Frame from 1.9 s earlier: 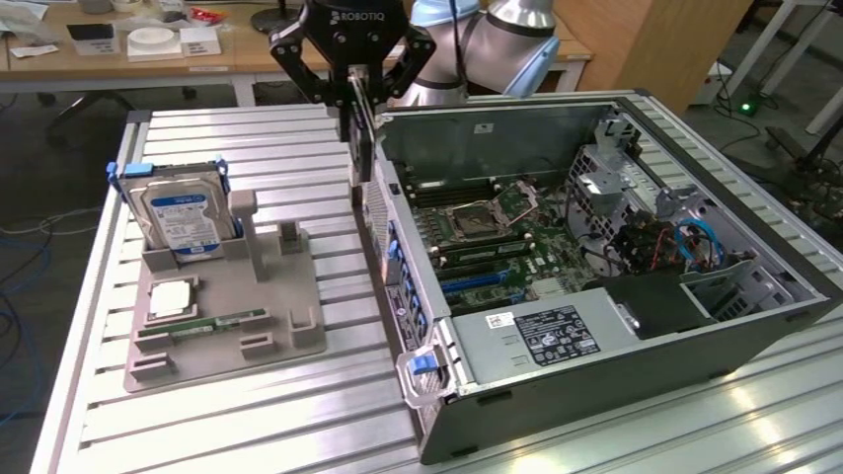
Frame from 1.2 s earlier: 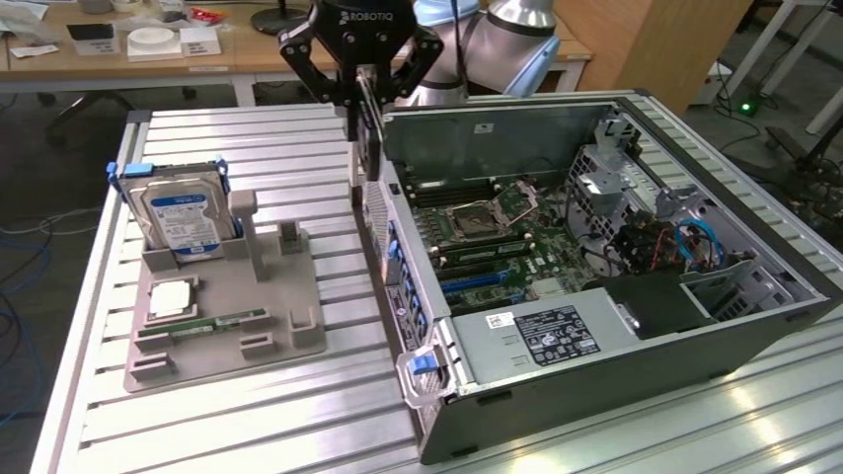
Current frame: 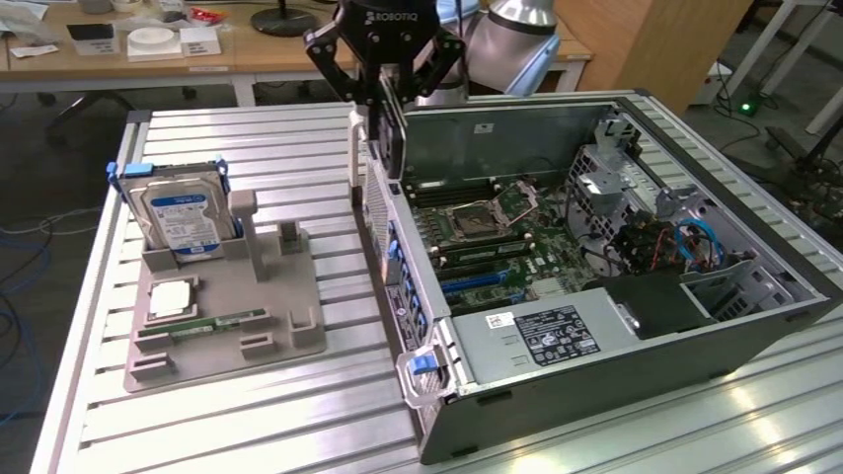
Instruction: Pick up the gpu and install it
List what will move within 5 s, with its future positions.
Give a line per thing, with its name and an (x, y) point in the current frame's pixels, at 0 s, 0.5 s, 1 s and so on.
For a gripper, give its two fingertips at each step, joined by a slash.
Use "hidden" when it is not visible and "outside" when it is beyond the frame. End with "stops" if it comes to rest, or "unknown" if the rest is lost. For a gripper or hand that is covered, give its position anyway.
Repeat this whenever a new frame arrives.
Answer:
graphics card: (389, 121) (397, 121) (405, 121) (412, 120) (420, 120) (427, 119) (433, 118) (438, 118) (442, 118) (447, 118) (453, 117)
gripper: (391, 132)/(372, 134) (400, 132)/(381, 133) (408, 131)/(390, 132) (415, 131)/(397, 132) (422, 130)/(404, 131) (429, 130)/(411, 131) (435, 129)/(417, 131) (440, 129)/(422, 130) (444, 129)/(427, 130) (448, 128)/(431, 130) (455, 128)/(438, 129)

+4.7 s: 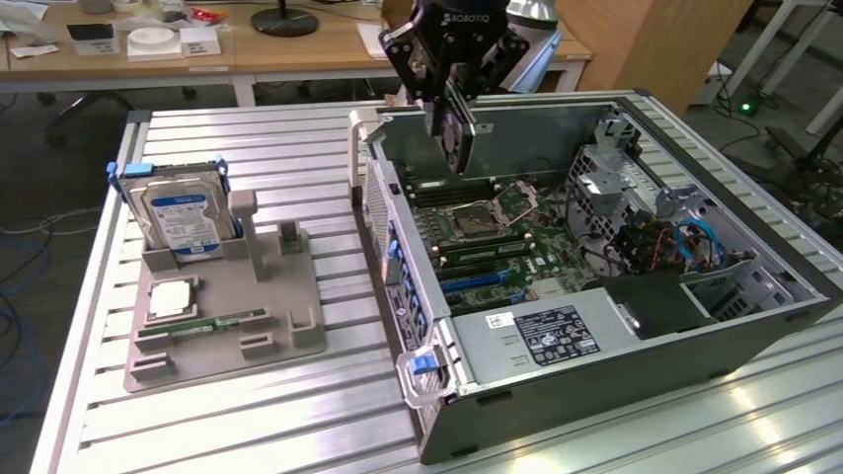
graphics card: (449, 117) (456, 117) (463, 117) (470, 116) (477, 116) (478, 116) (480, 116) (483, 116) (490, 115) (497, 115) (503, 115)
gripper: (451, 128)/(433, 130) (458, 128)/(441, 129) (464, 127)/(447, 129) (471, 127)/(454, 128) (477, 127)/(460, 128) (480, 126)/(463, 128) (480, 126)/(463, 128) (483, 126)/(466, 127) (488, 126)/(472, 127) (495, 125)/(479, 127) (503, 125)/(487, 126)

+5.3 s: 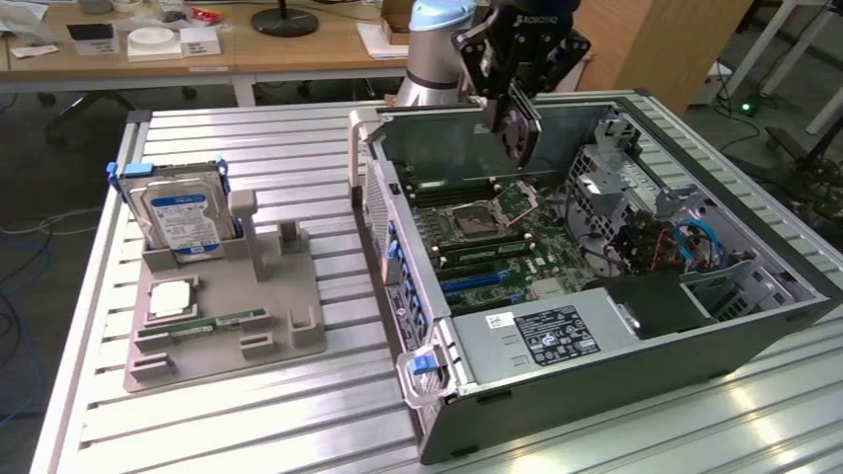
graphics card: (508, 113) (517, 113) (525, 112) (533, 112) (540, 111) stops
gripper: (508, 124)/(492, 126) (516, 124)/(500, 125) (524, 123)/(509, 124) (533, 123)/(517, 124) (540, 122)/(525, 123) stops

